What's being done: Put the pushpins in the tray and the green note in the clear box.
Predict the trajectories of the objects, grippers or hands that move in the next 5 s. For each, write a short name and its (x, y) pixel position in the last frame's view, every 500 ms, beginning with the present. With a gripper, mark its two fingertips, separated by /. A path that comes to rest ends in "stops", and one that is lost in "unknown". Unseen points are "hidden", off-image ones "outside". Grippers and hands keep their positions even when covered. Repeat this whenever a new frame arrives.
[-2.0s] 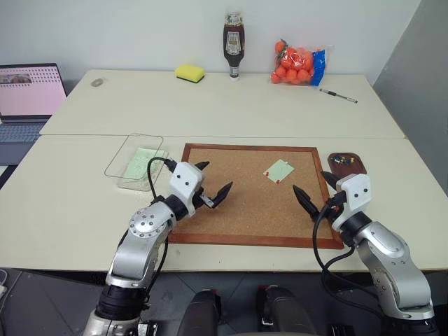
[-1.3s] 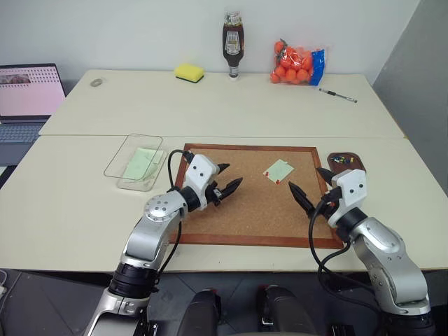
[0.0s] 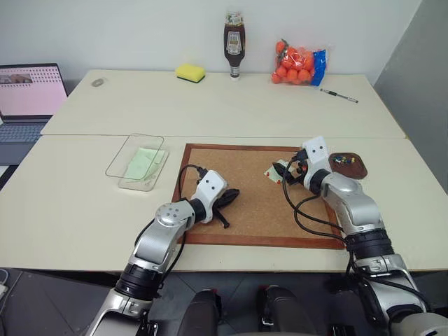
white pushpin: (286, 163) hidden hidden hidden hidden hidden hidden (348, 165) stops
right gripper: (272, 162)/(293, 157) (279, 164)/(293, 160) (284, 162)/(288, 160) (283, 150)/(286, 148) (316, 154)/(319, 153) (337, 162)/(344, 159) (313, 165)/(331, 159) (273, 181)/(286, 173) (273, 181)/(281, 176) (273, 175)/(275, 173) (280, 167)/(282, 165)

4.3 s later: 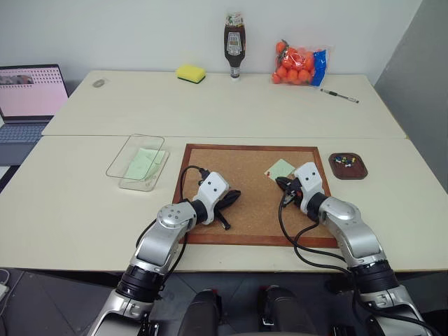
left gripper: (239, 191)/(241, 193) (240, 192)/(242, 194) (240, 192)/(242, 194) (241, 192)/(242, 194) (241, 192)/(242, 194) (241, 192)/(242, 194) (240, 192)/(242, 194) (240, 192)/(241, 194) (240, 192)/(241, 194) (238, 182)/(243, 189) (240, 172)/(248, 187)
right gripper: (275, 180)/(277, 178) (270, 168)/(272, 166) (295, 165)/(298, 163) (320, 163)/(325, 160) (337, 160)/(351, 156) (288, 169)/(303, 159) (264, 175)/(276, 166) (262, 175)/(267, 170) (260, 161)/(262, 159) (255, 158)/(256, 156) (249, 170)/(250, 167)

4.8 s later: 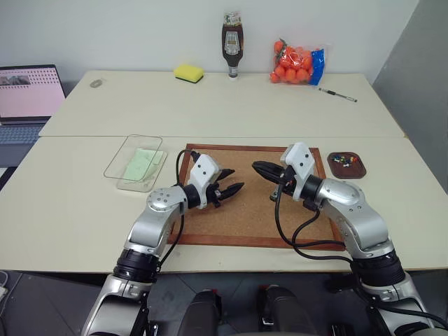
green note: hidden hidden hidden hidden (257, 180) (261, 174) (267, 179) (261, 182) (258, 180) (257, 178) (265, 172)
left gripper: (235, 170)/(244, 183) (248, 174)/(254, 192) (256, 181)/(259, 197) (257, 191)/(258, 194) (257, 192)/(258, 195) (257, 189)/(257, 193) (248, 174)/(252, 190) (255, 173)/(259, 190) (261, 180)/(262, 186) (260, 185)/(260, 188) (263, 186)/(263, 188)
right gripper: (252, 165)/(253, 163) (245, 177)/(246, 174) (241, 183)/(242, 180) (241, 179)/(242, 177) (247, 165)/(247, 163) (256, 159)/(257, 157) (259, 168)/(260, 166) (252, 173)/(253, 171) (250, 175)/(250, 172) (250, 168)/(251, 165) (262, 157)/(263, 155)

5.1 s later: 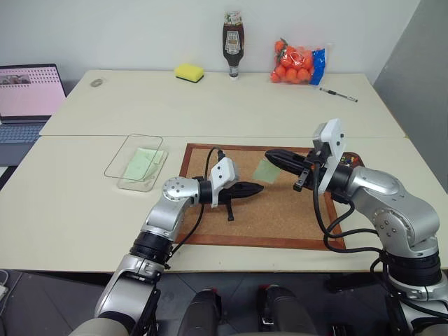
green note: (267, 171) (269, 172) (267, 173) (263, 174) (261, 175) (265, 176) (263, 171) (261, 163) (258, 158) (255, 155) (122, 134)
left gripper: (263, 186)/(264, 188) (258, 172)/(263, 188) (258, 163)/(266, 186) (265, 168)/(272, 184) (269, 176)/(271, 180) (273, 178)/(273, 180) (269, 174)/(269, 176) (264, 166)/(265, 169) (261, 160)/(262, 162) (219, 141)/(222, 143) (146, 134)/(150, 134)
right gripper: (265, 155)/(265, 153) (264, 157)/(265, 155) (261, 160)/(262, 157) (258, 162)/(258, 159) (255, 163)/(256, 161) (261, 152)/(262, 150) (302, 150)/(304, 148) (336, 158)/(339, 156) (339, 161)/(349, 156) (299, 158)/(315, 144) (231, 157)/(242, 137)

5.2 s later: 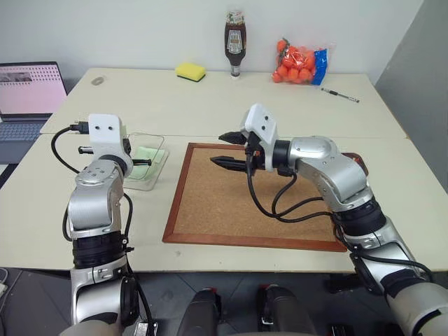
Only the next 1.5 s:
green note: (122, 134) (134, 157) (140, 162) hidden
left gripper: (123, 139)/(127, 139) (120, 149)/(142, 148) (127, 141)/(157, 140) (150, 132)/(182, 132)
right gripper: (210, 159)/(218, 138) (204, 160)/(214, 138) (222, 162)/(232, 141) (246, 165)/(259, 146)

